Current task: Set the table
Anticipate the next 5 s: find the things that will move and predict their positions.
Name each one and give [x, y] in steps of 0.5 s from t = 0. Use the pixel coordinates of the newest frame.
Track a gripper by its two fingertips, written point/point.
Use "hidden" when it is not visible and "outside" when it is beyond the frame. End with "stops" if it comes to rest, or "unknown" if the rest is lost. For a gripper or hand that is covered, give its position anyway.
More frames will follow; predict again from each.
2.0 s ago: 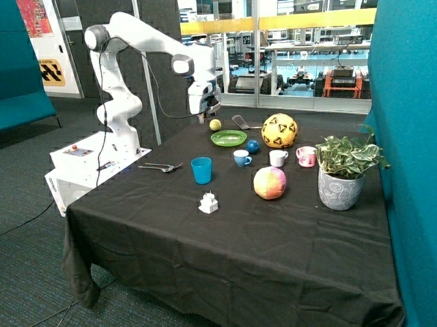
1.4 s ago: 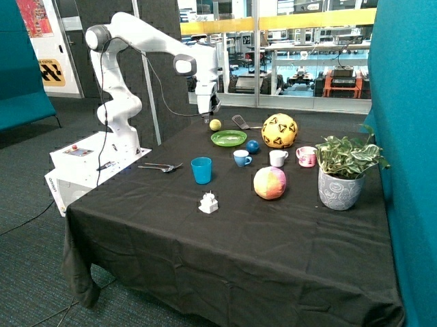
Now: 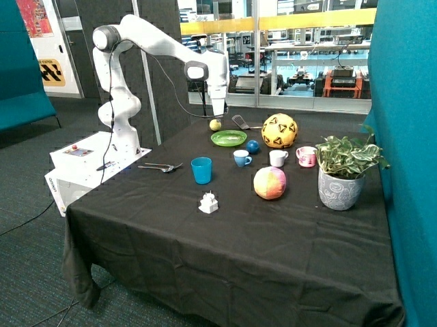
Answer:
gripper: [219, 122]/[219, 120] [223, 126]/[223, 124] [227, 130]/[227, 128] [230, 134]/[230, 132] [231, 137]/[231, 134] [232, 139]/[231, 136] [232, 141]/[231, 139] [232, 143]/[231, 140] [232, 145]/[231, 142] stops

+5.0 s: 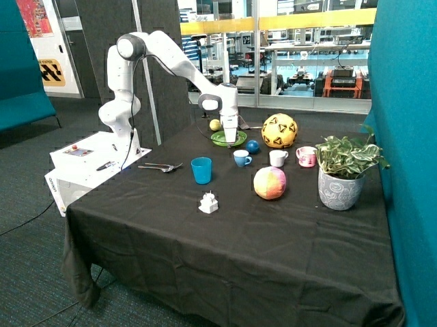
green plate: [229, 138] [227, 138] [227, 138] [227, 137] [227, 135] [225, 132] [219, 130] [210, 129] [201, 129] [192, 130] [184, 132]
gripper: [230, 147]/[230, 145] [230, 146]/[230, 145] [229, 146]/[229, 145] [230, 141]/[230, 141] [229, 138]/[229, 137] [226, 133]/[226, 133] [218, 131]/[218, 131] [206, 131]/[206, 131] [198, 130]/[198, 130] [186, 131]/[187, 131] [178, 134]/[178, 133]

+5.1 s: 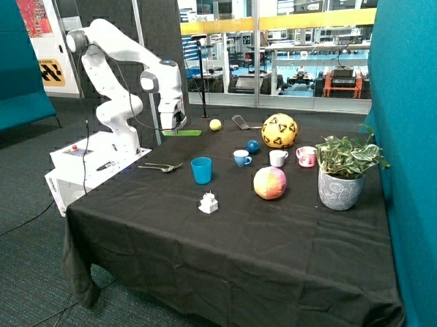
green plate: [182, 133] [180, 137] [178, 141] [177, 144] [177, 145] stops
gripper: [177, 134]/[177, 134] [173, 138]/[173, 138] [173, 143]/[173, 143] [171, 147]/[171, 146] [170, 148]/[170, 148] [171, 149]/[171, 149] [172, 151]/[172, 151] stops

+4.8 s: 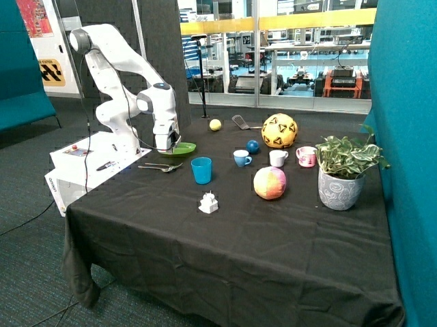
gripper: [171, 153]/[171, 153] [172, 153]/[172, 152] [173, 154]/[175, 151] [175, 151]/[177, 148] [180, 147]/[184, 143] [181, 147]/[188, 142] [179, 146]/[190, 141] [173, 148]/[186, 144] [171, 152]/[185, 147] [177, 154]/[190, 150] [181, 158]/[195, 153]

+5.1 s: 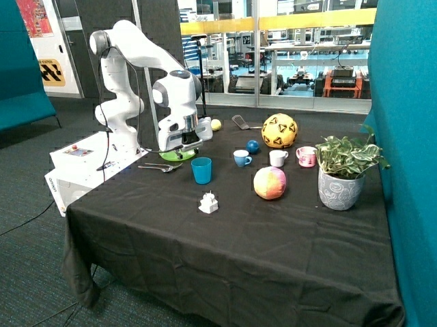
teal plastic cup: [201, 170] [201, 170] [201, 170] [201, 170] [201, 170] [202, 170] [201, 169] [200, 167] [201, 162] [204, 154] [208, 149]
gripper: [181, 158]/[195, 154] [181, 163]/[194, 158] [183, 167]/[196, 162] [184, 170]/[197, 165] [186, 172]/[199, 167] [192, 171]/[194, 170] [192, 170]/[193, 170] [191, 168]/[192, 168] [192, 162]/[192, 162] [197, 155]/[197, 155] [201, 150]/[201, 149]

